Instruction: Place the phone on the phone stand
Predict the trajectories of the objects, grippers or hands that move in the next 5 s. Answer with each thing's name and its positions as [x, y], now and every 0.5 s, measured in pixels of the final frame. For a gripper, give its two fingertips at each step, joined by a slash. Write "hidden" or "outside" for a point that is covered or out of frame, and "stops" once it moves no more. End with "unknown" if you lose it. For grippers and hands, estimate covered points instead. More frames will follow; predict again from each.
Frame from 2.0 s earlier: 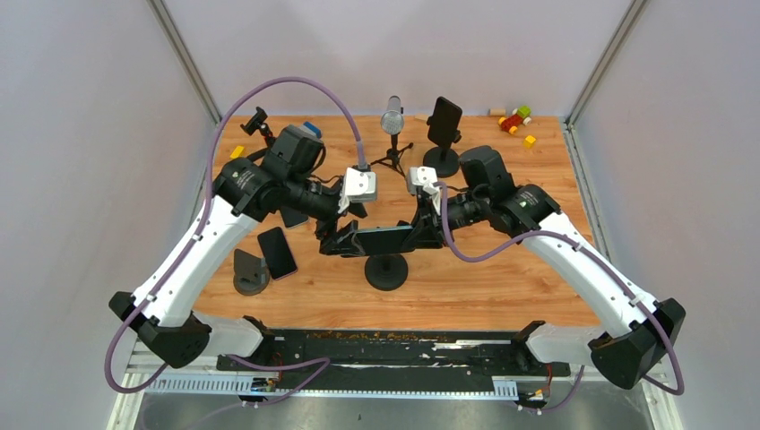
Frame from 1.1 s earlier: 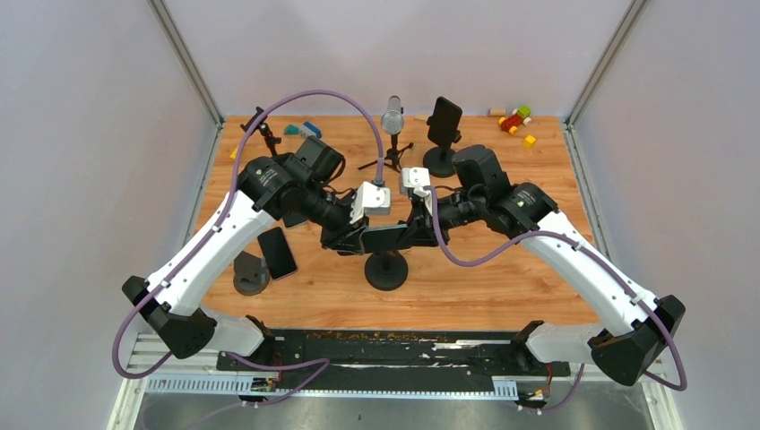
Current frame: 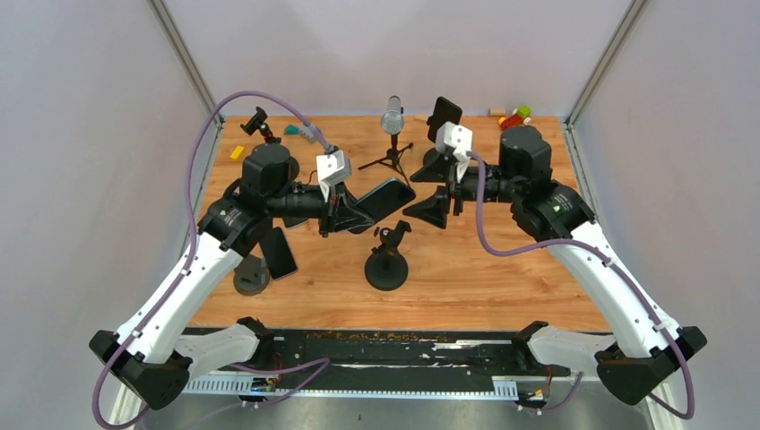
black phone with light blue edge: [381, 203] [392, 190] [394, 194] [395, 197] [397, 199] [431, 191] [447, 196] [448, 201] [446, 207] [442, 212] [442, 213]
black round-base clamp stand: [387, 259] [387, 259] [387, 259] [387, 259] [387, 259] [387, 259] [387, 259] [383, 258] [375, 258] stops
left gripper: [373, 222]/[369, 213] [393, 212]/[388, 204] [401, 216]/[395, 208] [403, 218]/[397, 211] [403, 225]/[391, 203] [403, 236]/[399, 200] [390, 262]/[409, 244] [381, 264]/[401, 249] [365, 268]/[384, 252] [360, 273]/[376, 242] [357, 276]/[371, 239]
right gripper: [403, 211]/[410, 178] [403, 207]/[415, 173] [399, 199]/[411, 174] [393, 199]/[406, 178] [393, 199]/[402, 185] [428, 190]/[435, 182] [443, 194]/[450, 187] [445, 200]/[452, 192] [442, 207]/[449, 199] [438, 211]/[445, 203] [436, 213]/[443, 205]

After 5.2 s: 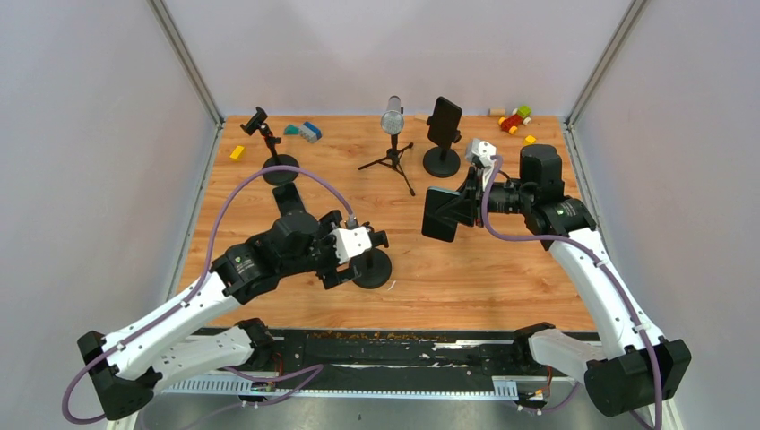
black phone with light blue edge: [442, 214] [440, 214] [439, 215] [438, 215] [438, 216] [437, 216] [435, 217] [425, 215] [401, 234] [371, 243] [357, 241]
black round-base clamp stand: [370, 259] [370, 259] [370, 259] [369, 259] [369, 259] [369, 259] [373, 261] [377, 261] [383, 256] [391, 255] [392, 255]
left gripper: [356, 277]/[369, 238] [353, 266]/[365, 237] [350, 255]/[360, 236] [349, 247]/[357, 235] [350, 245]/[357, 235] [352, 243]/[357, 234] [360, 243]/[363, 236] [366, 240]/[368, 233] [372, 229]/[373, 221] stops
right gripper: [436, 214]/[443, 205] [434, 214]/[442, 205] [433, 214]/[441, 205] [432, 214]/[440, 205] [432, 214]/[440, 205] [431, 214]/[439, 205] [429, 214]/[437, 206] [419, 213]/[427, 205] [395, 235]/[400, 225] [367, 245]/[371, 235] [353, 242]/[358, 233]

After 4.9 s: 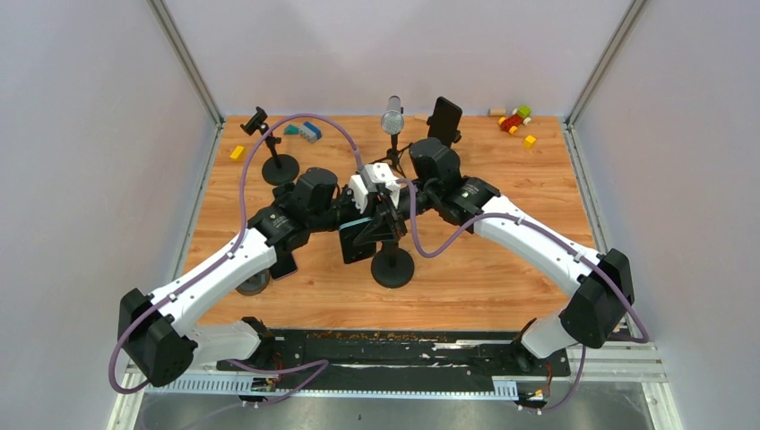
black phone with light blue edge: [357, 241] [359, 242] [364, 246] [366, 246] [369, 241] [376, 239] [383, 236] [389, 228] [394, 220] [395, 217] [396, 214]
black round-base clamp stand: [392, 255] [392, 255] [392, 255] [392, 255] [393, 258] [395, 255] [397, 253] [395, 248] [394, 243] [395, 240] [396, 236]
right gripper: [354, 242]/[359, 233] [355, 244]/[359, 234] [361, 248]/[364, 237] [362, 248]/[366, 238] [367, 244]/[369, 233] [375, 240]/[378, 230] [382, 237]/[385, 228] [388, 229]/[392, 220] [394, 221]/[398, 211] [395, 217]/[400, 207] [396, 214]/[401, 205]

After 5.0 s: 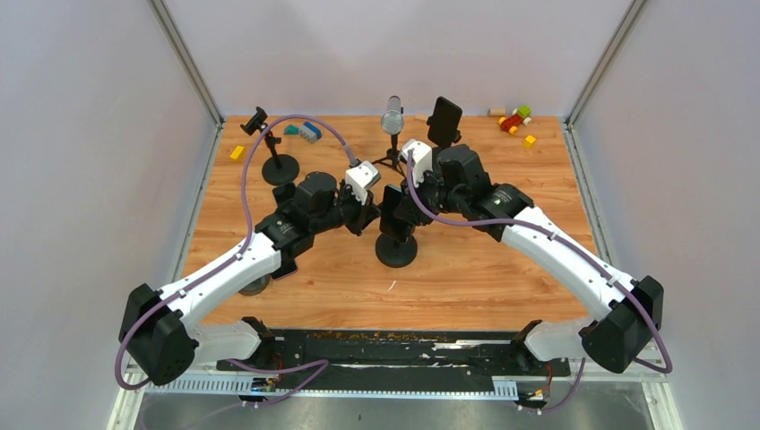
black phone with light blue edge: [395, 214] [397, 213] [399, 210] [399, 209] [399, 209] [399, 209] [398, 211] [398, 211] [398, 211] [397, 213] [407, 194]
black round-base clamp stand: [395, 236] [397, 235] [399, 233] [399, 232] [399, 232] [399, 232] [398, 232] [398, 232] [398, 232] [397, 232] [408, 217]
left gripper: [380, 216]/[380, 210] [380, 215]/[380, 209] [382, 213]/[382, 207] [383, 213]/[383, 207] [384, 213]/[384, 207] [382, 214]/[382, 208] [381, 215]/[381, 209] [381, 215]/[381, 209] [381, 215]/[381, 209] [379, 217]/[379, 211] [389, 239]/[385, 230]
right gripper: [395, 214]/[401, 205] [397, 213]/[403, 204] [398, 210]/[404, 202] [399, 209]/[405, 201] [399, 209]/[405, 201] [399, 209]/[405, 201] [398, 211]/[404, 203] [398, 211]/[404, 203] [398, 211]/[404, 203] [398, 211]/[404, 203] [405, 194]/[411, 185]

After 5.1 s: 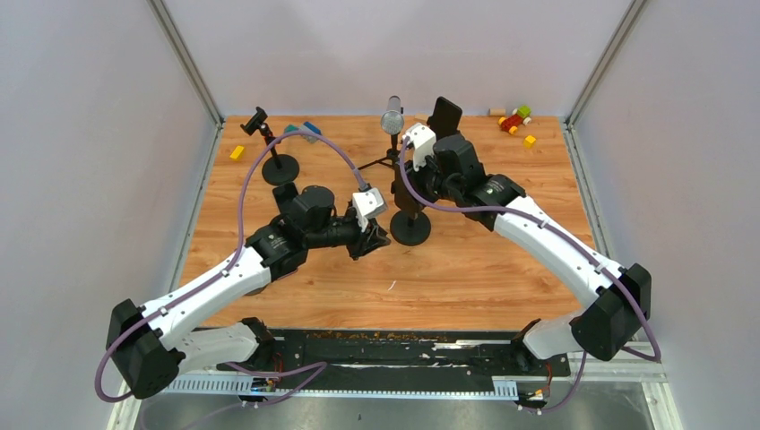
black phone with light blue edge: [408, 191] [410, 193] [412, 194] [412, 194] [415, 193] [448, 182] [491, 156] [511, 133] [509, 127] [507, 123] [507, 120]
black round-base clamp stand: [410, 215] [410, 215] [410, 215] [410, 215] [412, 215] [444, 210] [485, 189] [501, 167] [497, 159] stops
left gripper: [391, 242]/[386, 233] [386, 233]/[376, 220] stops
right gripper: [406, 191]/[412, 183] [409, 193]/[415, 184] [411, 194]/[417, 185] [411, 194]/[417, 185] [415, 193]/[421, 184] [449, 182]/[454, 173] [492, 155]/[497, 147] [512, 132]/[517, 124] [512, 125]/[517, 117] [509, 122]/[514, 113] [507, 116]/[512, 106]

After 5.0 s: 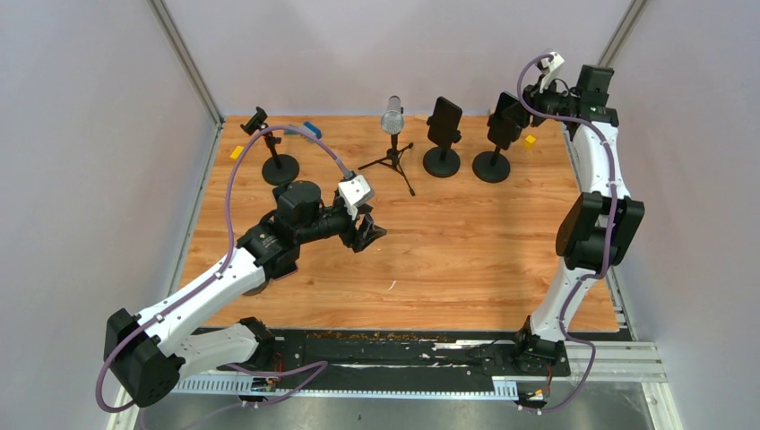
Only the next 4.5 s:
short dark grey phone stand: [251, 273] [251, 273] [251, 273] [251, 273] [251, 273] [251, 273] [251, 273] [251, 266] [261, 251] [311, 249]
left gripper: [387, 232]/[374, 219] [384, 229]/[368, 209] [367, 215]/[346, 190] [332, 191]/[307, 181] [301, 212]/[279, 207] [268, 254]/[249, 254] [255, 263]/[245, 257] [248, 257]/[240, 251] [254, 242]/[246, 236] [300, 242]/[293, 236]
right gripper: [507, 116]/[512, 107] [504, 113]/[518, 96] [506, 123]/[529, 99] [482, 185]/[503, 160] [447, 228]/[464, 195] [445, 233]/[460, 198] stops

